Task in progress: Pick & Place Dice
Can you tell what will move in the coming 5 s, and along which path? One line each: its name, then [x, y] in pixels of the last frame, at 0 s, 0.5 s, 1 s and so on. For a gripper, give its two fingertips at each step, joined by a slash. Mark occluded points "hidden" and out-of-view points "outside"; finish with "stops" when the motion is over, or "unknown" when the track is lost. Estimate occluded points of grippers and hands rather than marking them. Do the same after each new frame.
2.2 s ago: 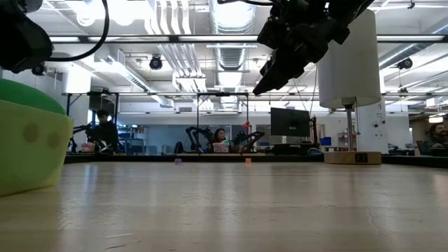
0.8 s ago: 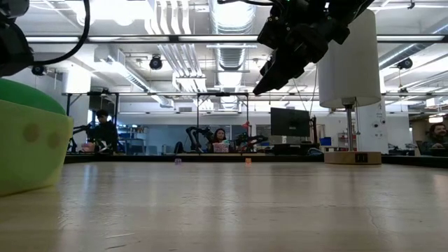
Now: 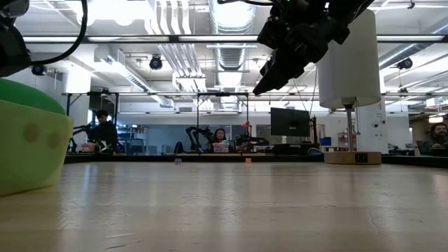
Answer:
robot's left gripper: outside outside outside outside [108, 84]/[108, 84] [148, 86]/[151, 83] [146, 94]/[153, 84] [143, 104]/[162, 87] [150, 115]/[170, 110] [167, 134]/[185, 134] [169, 150]/[185, 152]

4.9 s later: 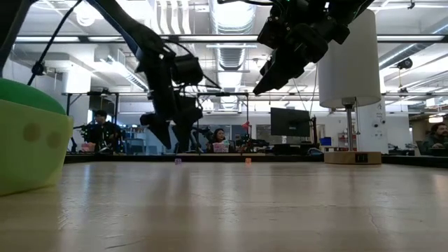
robot's left gripper: [170, 147]/[187, 149] [173, 156]/[188, 159] [173, 163]/[189, 166] [178, 163]/[184, 164] [178, 164]/[181, 164] [179, 164]/[181, 164] [172, 141]/[174, 142] [146, 114]/[148, 114] [119, 97]/[119, 95] [73, 80]/[70, 75] [22, 55]/[15, 46]
robot's right gripper: [258, 91]/[256, 92] [258, 90]/[256, 93] [258, 91]/[256, 93] [258, 90]/[256, 93] [258, 90]/[256, 93] [258, 90]/[256, 93] [258, 90]/[256, 93] [258, 90]/[256, 92] [258, 90]/[256, 93] [280, 82]/[275, 86] [284, 83]/[277, 88]

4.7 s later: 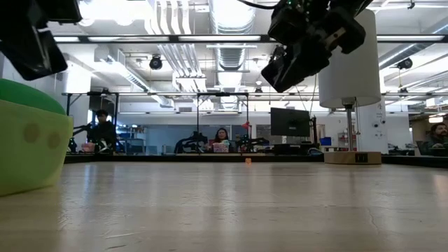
robot's left gripper: [48, 71]/[44, 64] [2, 40]/outside outside outside outside outside outside outside outside outside outside

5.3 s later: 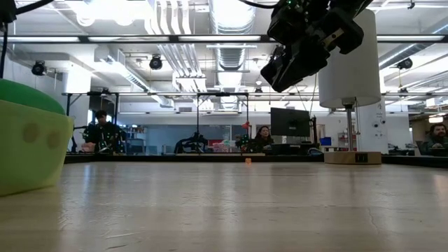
robot's left gripper: outside outside outside outside [103, 66]/[103, 44] [121, 100]/[132, 89] stops
robot's right gripper: [281, 84]/[277, 87] [282, 83]/[276, 88] [281, 84]/[277, 87] [282, 84]/[276, 88] [281, 84]/[276, 87] [282, 84]/[276, 88] [282, 84]/[276, 88] [260, 95]/[257, 96] [252, 133]/[251, 133] [248, 137]/[248, 137] [246, 150]/[247, 150]

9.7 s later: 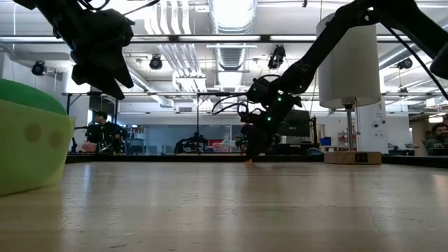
orange die: [249, 161] hidden hidden hidden [188, 30] [180, 30] [176, 28] [175, 24] [174, 26] [173, 29] [173, 31]
robot's left gripper: [124, 98]/[132, 87] [124, 98]/[132, 87] [148, 79]/[157, 60] [169, 61]/[176, 37] [176, 53]/[180, 24] [177, 50]/[181, 21] [177, 50]/[181, 20] [178, 45]/[181, 18] [179, 38]/[180, 21] [178, 36]/[179, 27] [178, 36]/[179, 28]
robot's right gripper: [247, 159]/[248, 159] [241, 138]/[242, 139] [219, 86]/[219, 87] [206, 48]/[206, 49] [197, 31]/[196, 32] [179, 28]/[179, 28] [177, 24]/[177, 25] [175, 17]/[175, 17] [174, 18]/[174, 19] [171, 25]/[171, 25] [171, 25]/[171, 25]

